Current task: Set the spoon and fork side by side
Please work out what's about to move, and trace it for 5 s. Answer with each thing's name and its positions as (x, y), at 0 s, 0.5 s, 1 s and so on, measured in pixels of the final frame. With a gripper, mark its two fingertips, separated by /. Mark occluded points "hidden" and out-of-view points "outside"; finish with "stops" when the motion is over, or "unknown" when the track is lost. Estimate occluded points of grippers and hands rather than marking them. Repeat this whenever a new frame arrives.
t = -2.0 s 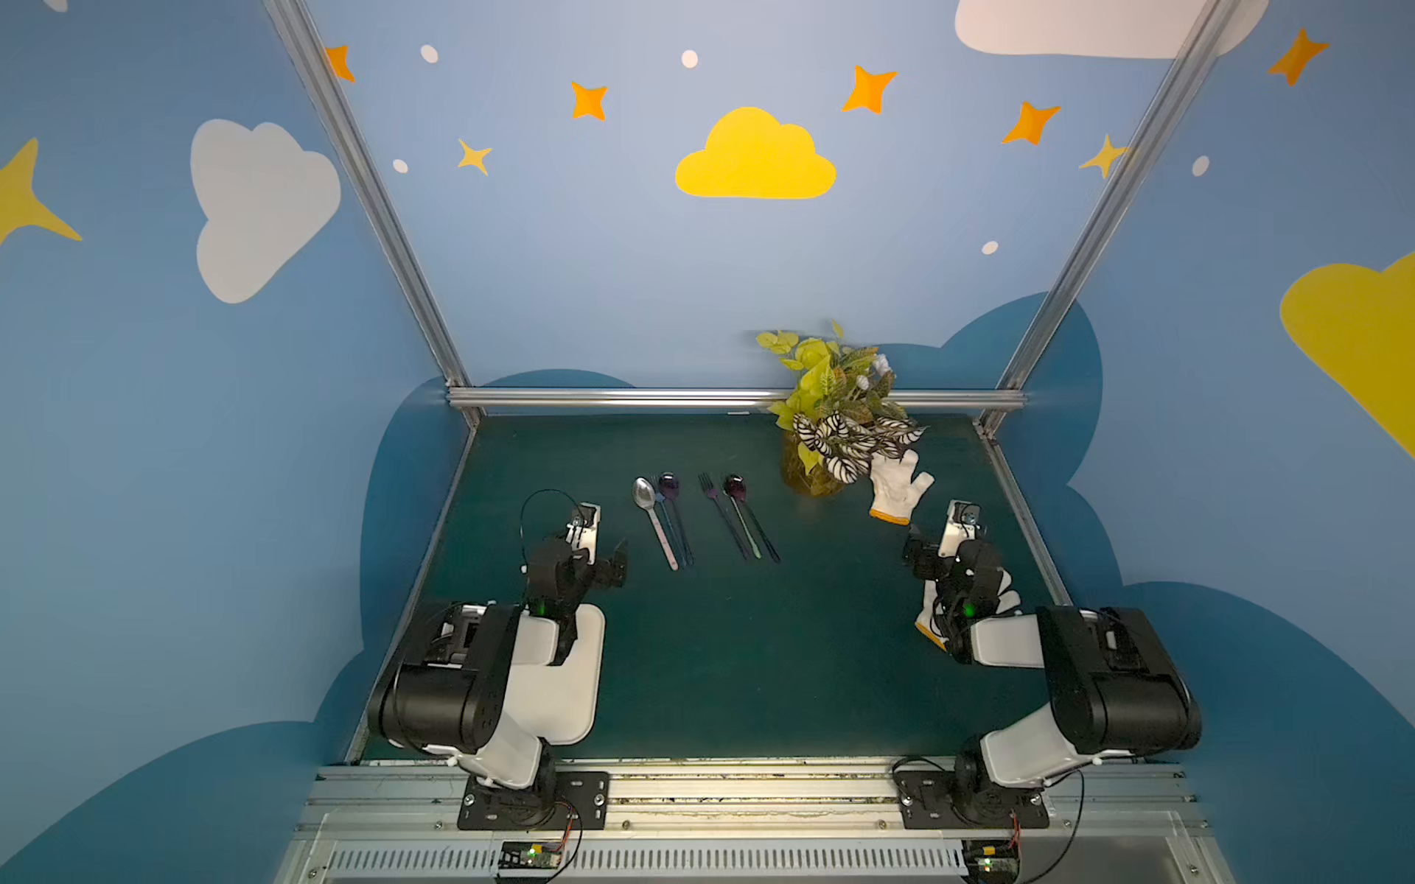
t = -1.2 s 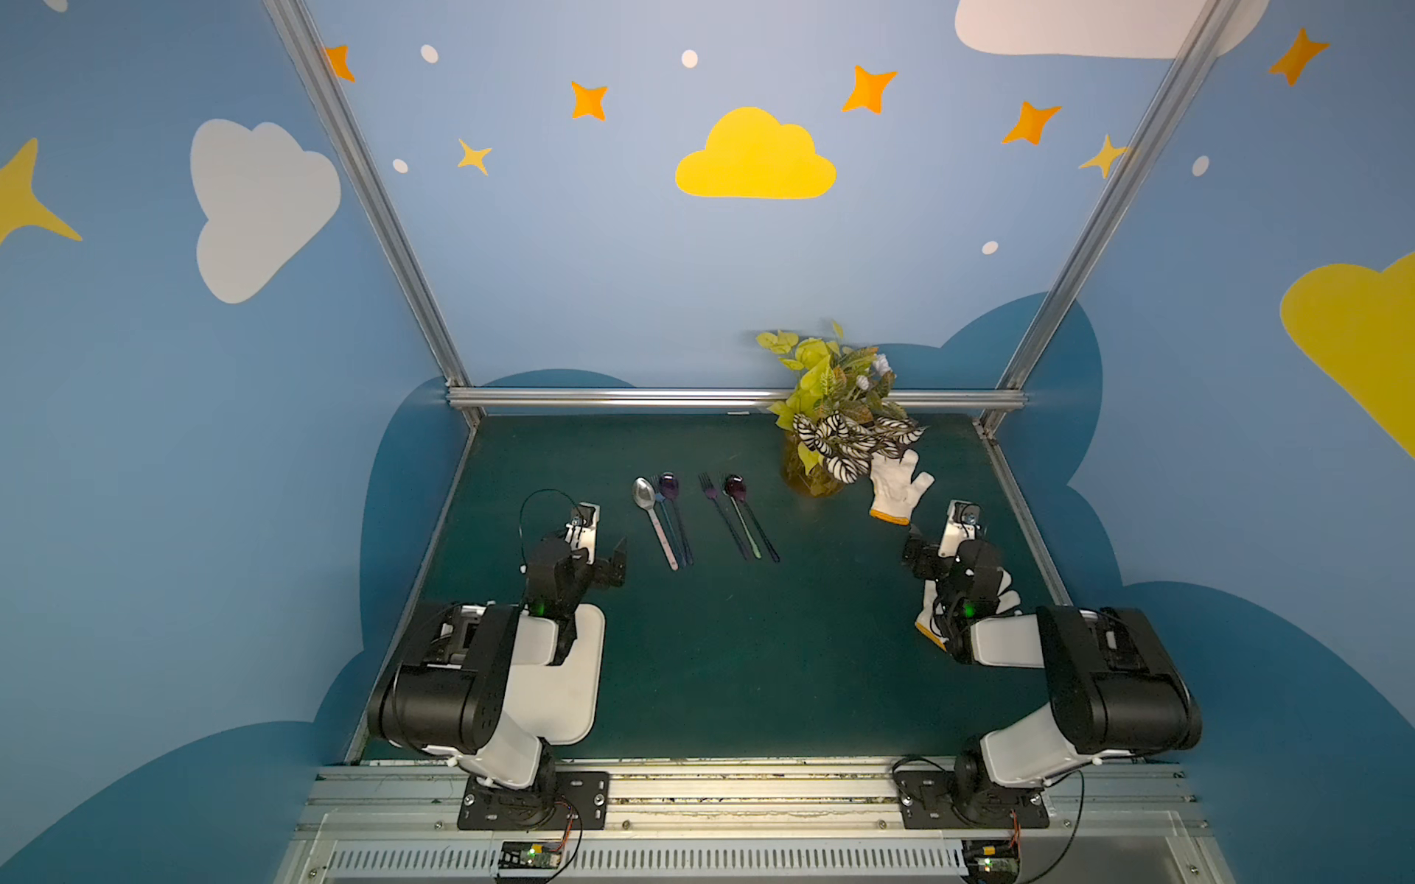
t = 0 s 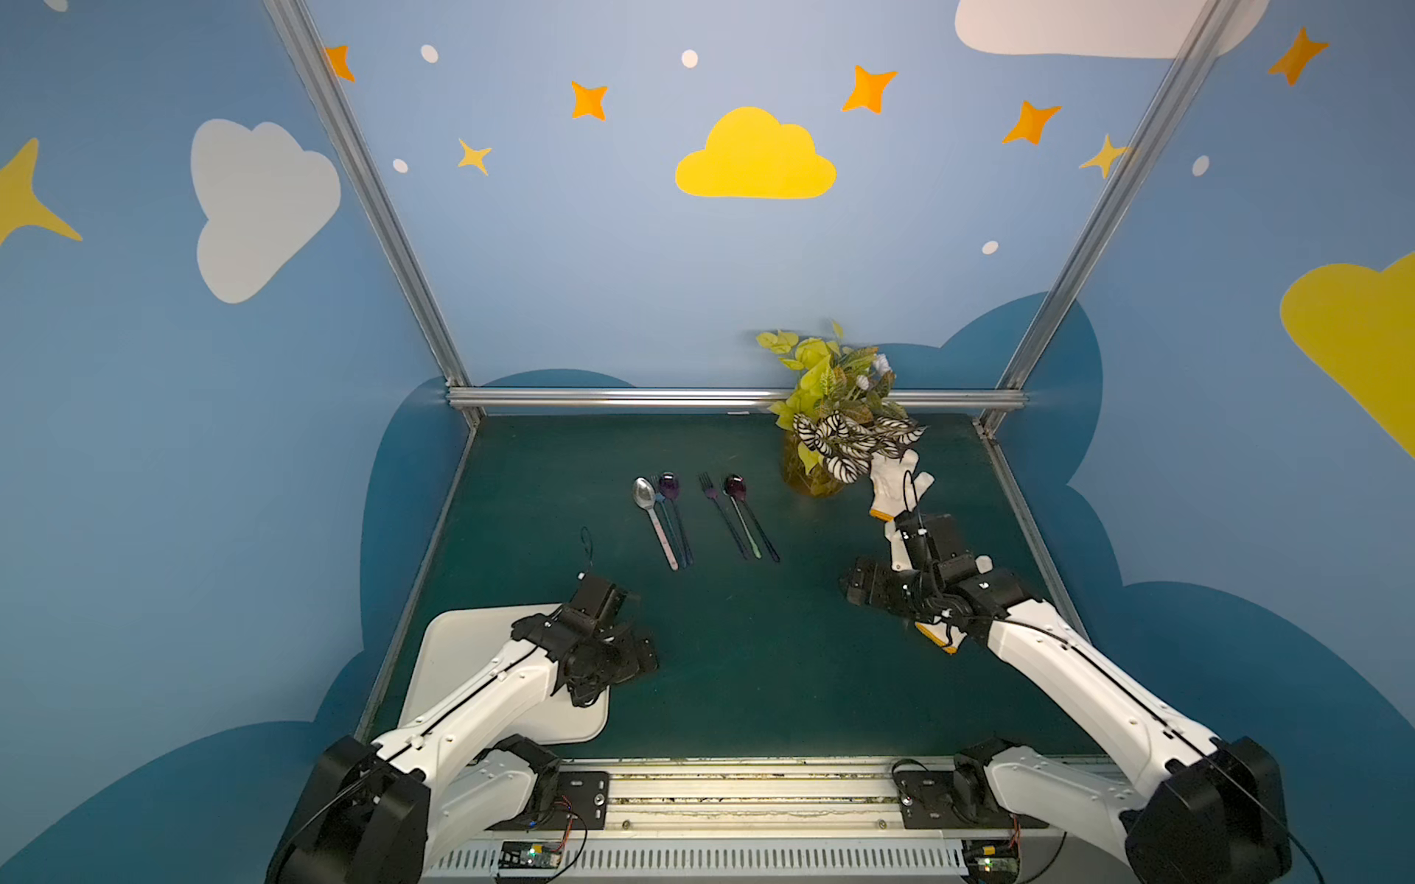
white tray: (506, 674) (633, 665) (637, 663) (637, 663) (637, 663) (637, 663) (652, 657) (739, 639) (756, 645) (761, 655) (763, 659)
left gripper: (646, 641)/(654, 665) (765, 630)/(772, 657) (700, 578)/(704, 606) (623, 597)/(628, 641) (619, 599)/(626, 645) (619, 599)/(626, 645) (619, 599)/(626, 645) (621, 599)/(628, 645) (621, 601)/(628, 648) (621, 603)/(628, 651) (635, 613)/(639, 654)
right gripper: (847, 597)/(856, 564) (848, 615)/(856, 582) (768, 630)/(768, 593) (689, 634)/(687, 596) (705, 627)/(700, 595) (715, 620)/(711, 600) (736, 621)/(733, 605) (823, 608)/(821, 594) (839, 613)/(837, 600) (843, 622)/(841, 609) (810, 597)/(818, 586)

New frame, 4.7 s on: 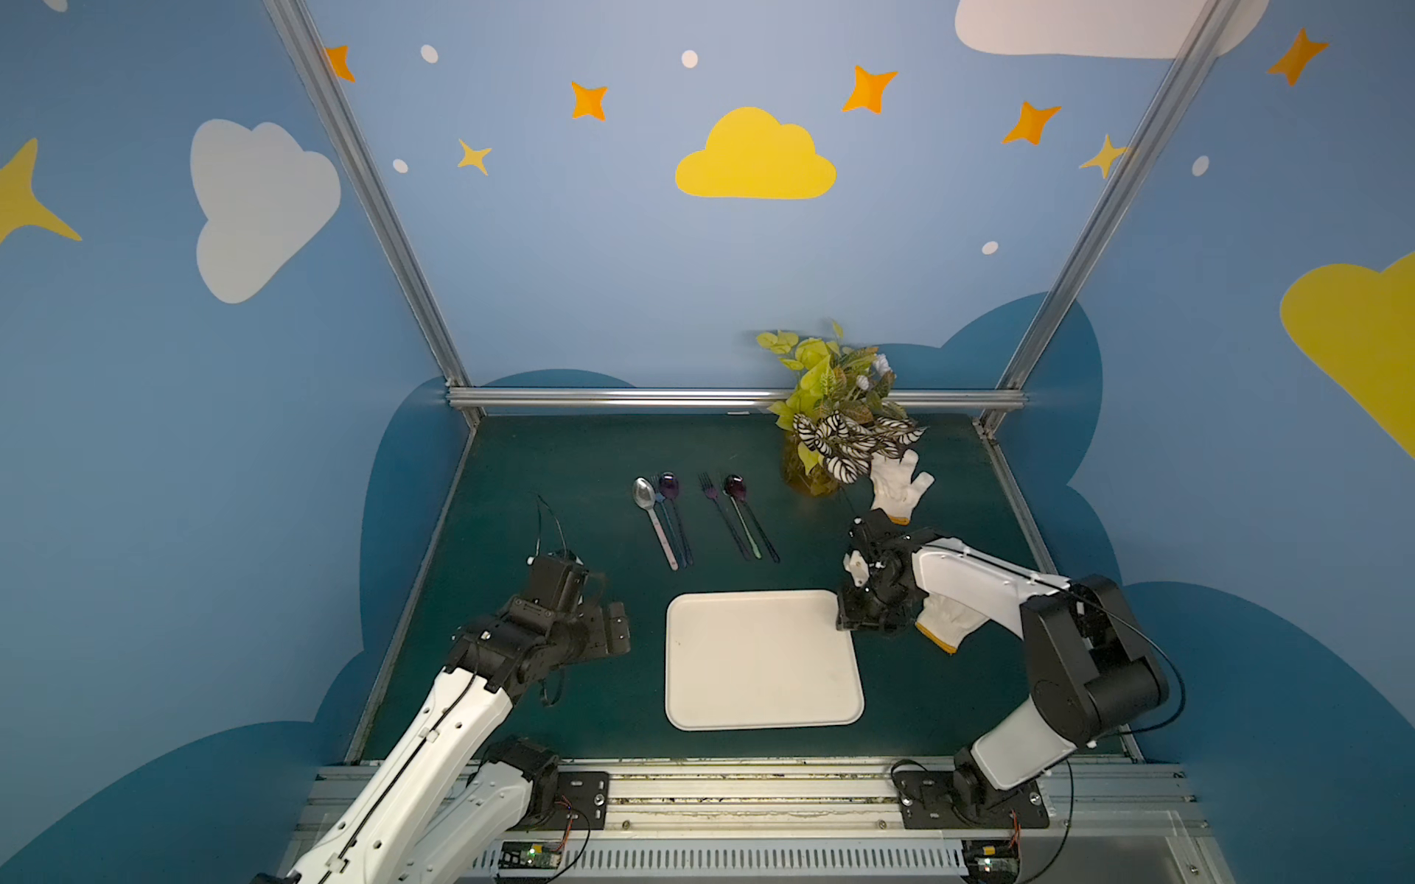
left gripper: (621, 603)/(628, 652) (642, 618)/(645, 655) (664, 633)/(662, 658) (668, 638)/(665, 660) (668, 639)/(665, 661) (670, 641)/(665, 663) (667, 631)/(658, 661) (653, 611)/(644, 654) stops
right gripper: (845, 625)/(842, 612) (793, 582)/(805, 573) (742, 539)/(768, 534) (736, 525)/(761, 521) (738, 521)/(758, 517) (736, 519)/(752, 515) (734, 508)/(745, 505) (730, 496)/(745, 494) (725, 508)/(750, 506) (717, 514)/(741, 511) (718, 517)/(734, 515)

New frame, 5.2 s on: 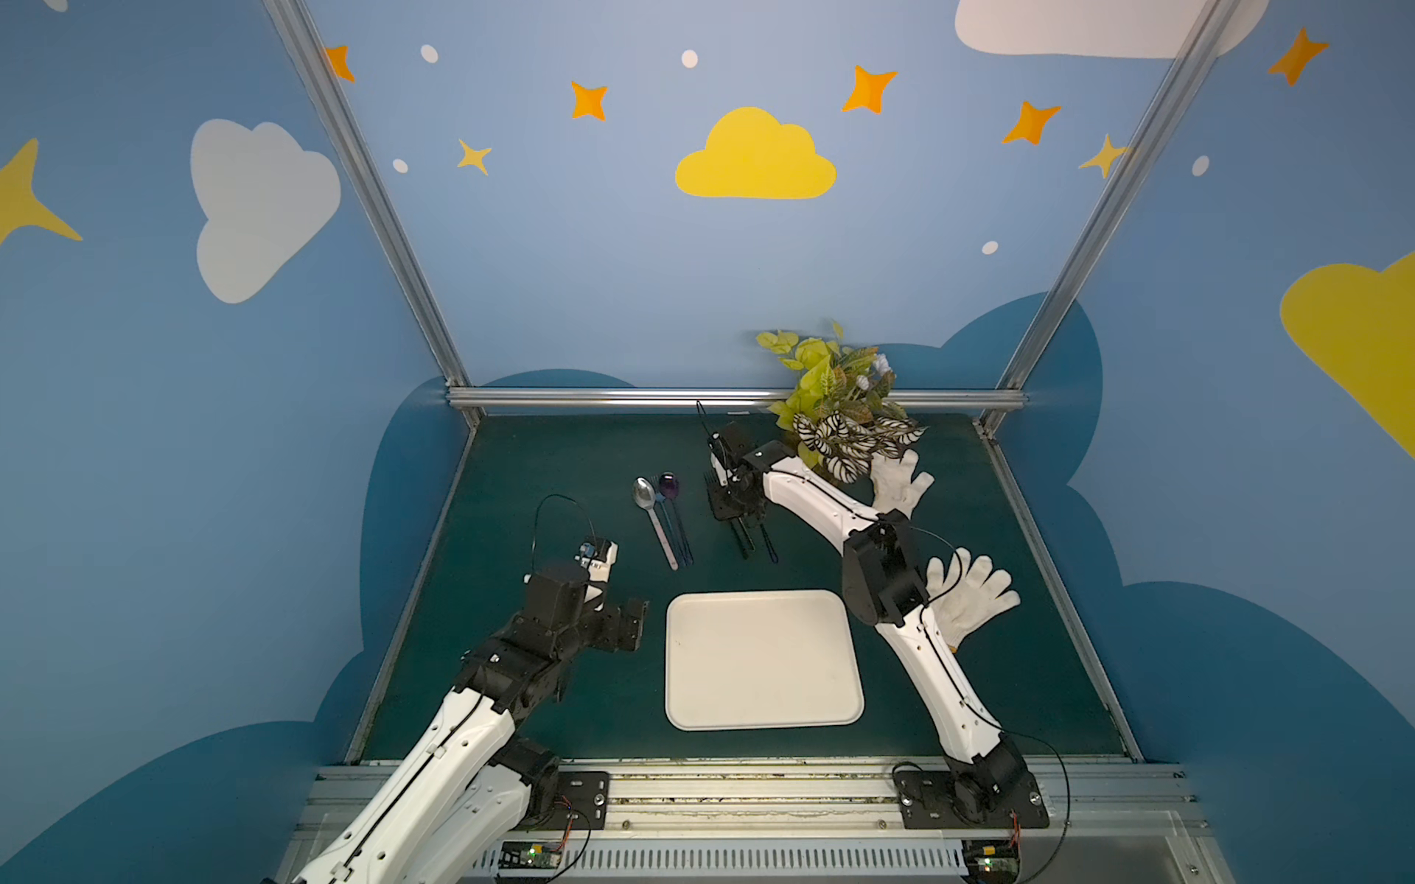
dark purple fork: (727, 515) (738, 522) (764, 527) (752, 590) (705, 632) (691, 653) stops
right gripper: (721, 517)/(732, 515) (730, 528)/(741, 526) (754, 521)/(765, 519) (742, 579)/(753, 577) (698, 625)/(709, 624) (684, 650)/(695, 650) (681, 654)/(693, 654) (679, 658)/(690, 658) (675, 659)/(698, 659) (747, 560)/(775, 560) (743, 517)/(772, 515)

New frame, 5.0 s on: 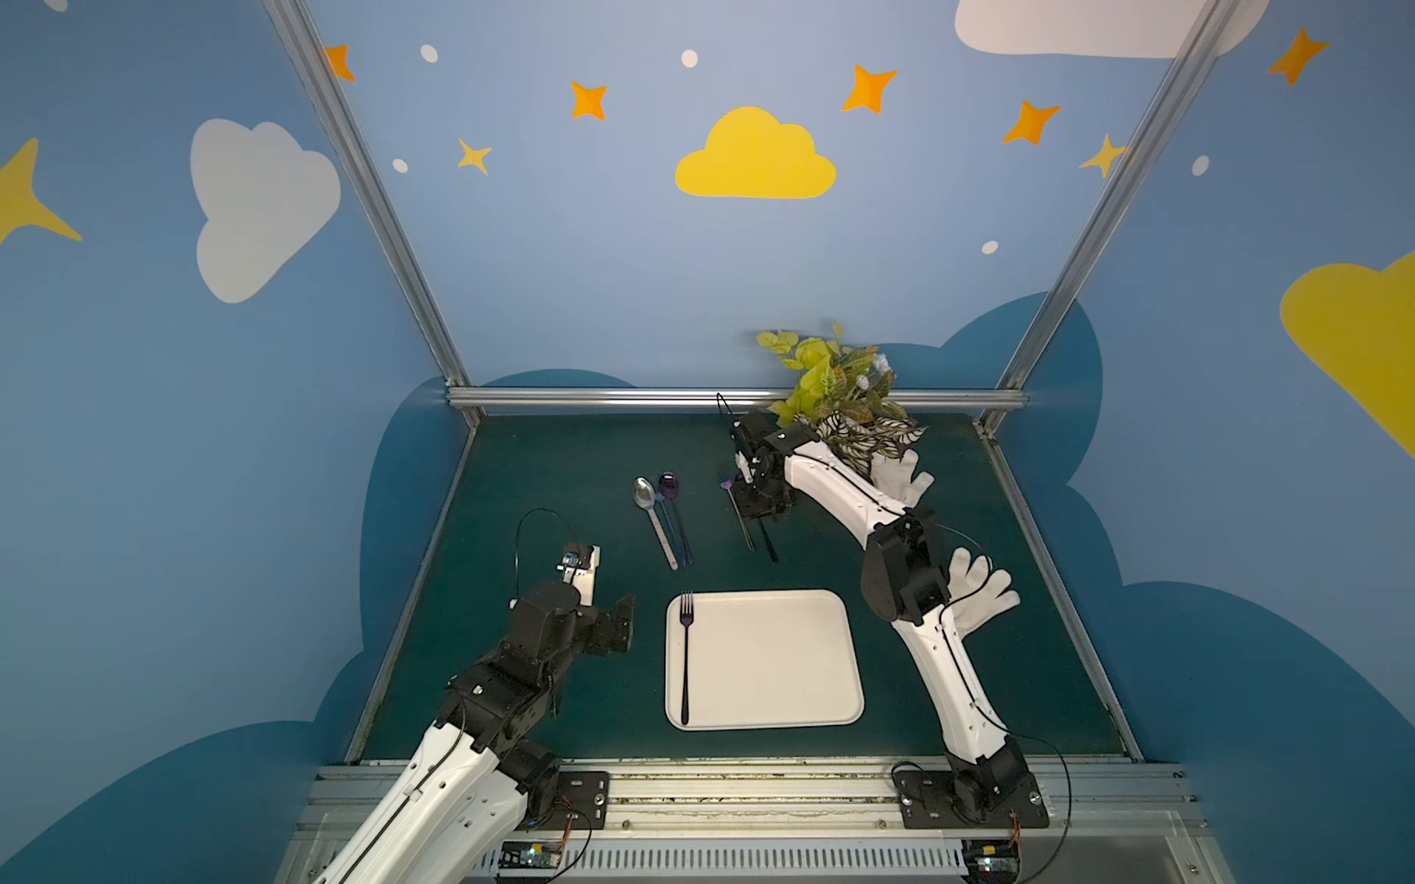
dark purple spoon: (756, 515) (756, 515) (759, 514) (764, 518) (769, 536) (755, 599) (716, 645) (704, 654) stops
right gripper: (743, 515)/(772, 513) (746, 512)/(767, 510) (751, 511)/(766, 509) (757, 517)/(768, 515) (761, 533)/(772, 531) (747, 592)/(758, 589) (709, 638)/(720, 637) (698, 644)/(709, 644) stops

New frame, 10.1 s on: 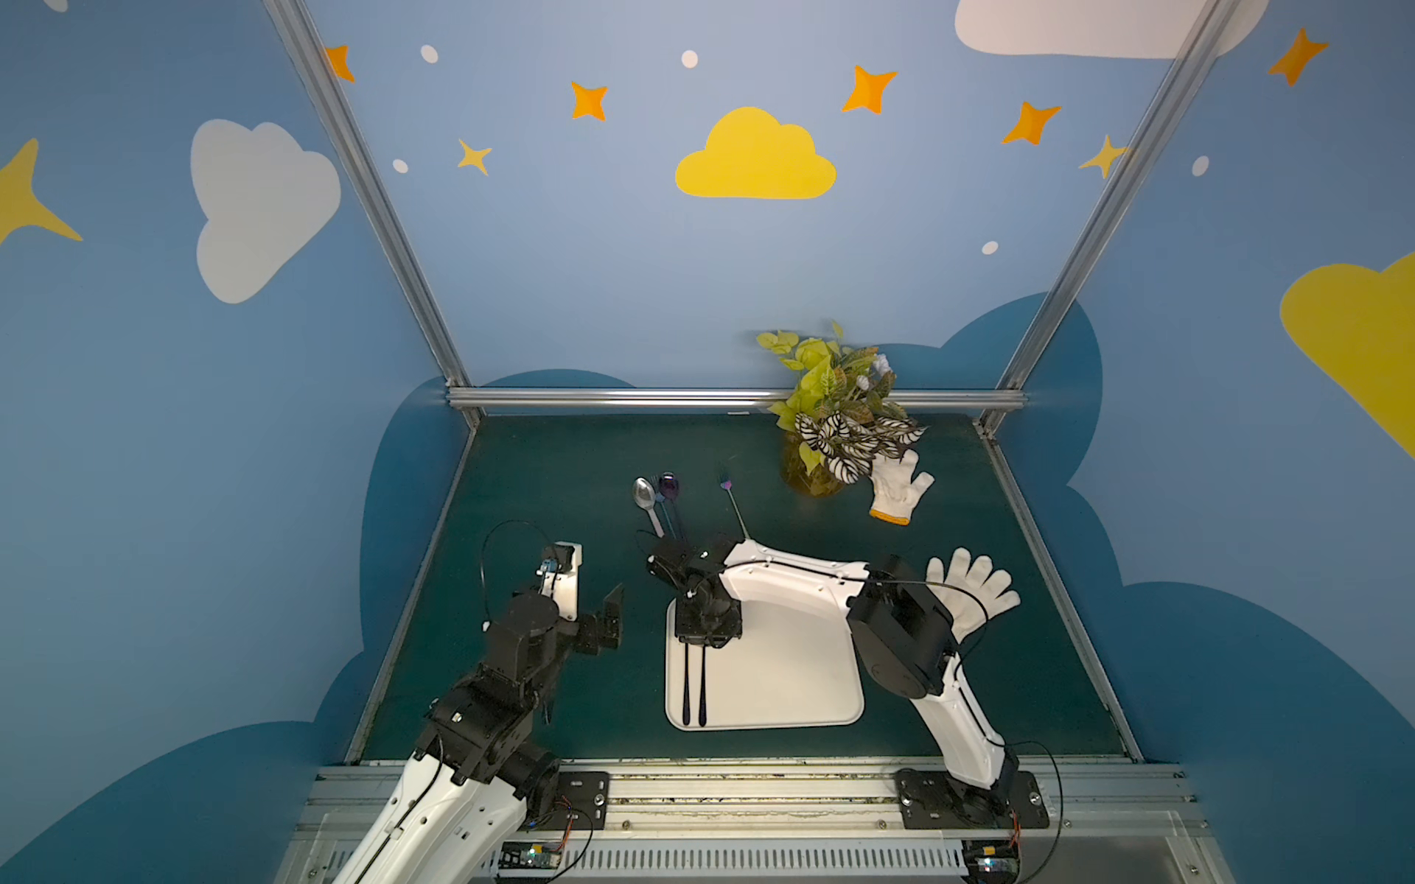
iridescent fork: (736, 511) (736, 511) (736, 511) (736, 511) (736, 511) (736, 511) (736, 511) (736, 511) (737, 510) (747, 514) (774, 535)
right gripper: (696, 643)/(712, 643) (702, 643)/(716, 643) (703, 643)/(719, 643) (698, 641)/(713, 641) (693, 641)/(717, 641) (732, 559)/(761, 559) (712, 522)/(741, 517) (719, 508)/(747, 504) (731, 511)/(747, 507) (742, 518)/(753, 513) (765, 528)/(776, 524)

